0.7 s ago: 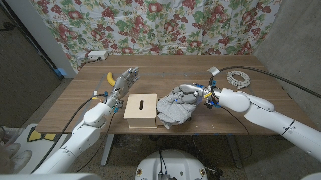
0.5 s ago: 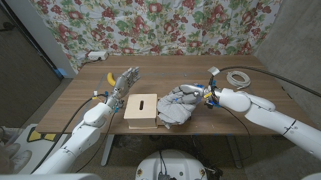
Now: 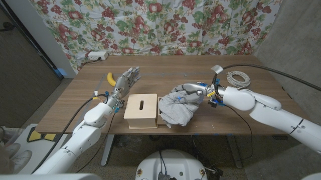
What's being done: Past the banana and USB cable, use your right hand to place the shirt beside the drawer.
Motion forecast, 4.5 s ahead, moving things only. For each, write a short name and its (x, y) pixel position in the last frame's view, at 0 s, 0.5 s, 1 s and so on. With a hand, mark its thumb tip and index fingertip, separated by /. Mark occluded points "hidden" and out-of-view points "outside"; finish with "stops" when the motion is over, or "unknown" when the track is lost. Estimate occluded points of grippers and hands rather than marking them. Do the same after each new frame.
right robot hand: (177, 100)/(172, 92) (179, 100)/(171, 90) (180, 100)/(171, 89) (179, 97)/(172, 86) (179, 94)/(173, 82) (179, 91)/(174, 79) (180, 86)/(175, 75) (180, 77)/(176, 69) (179, 66)/(177, 64) (179, 61)/(177, 59)

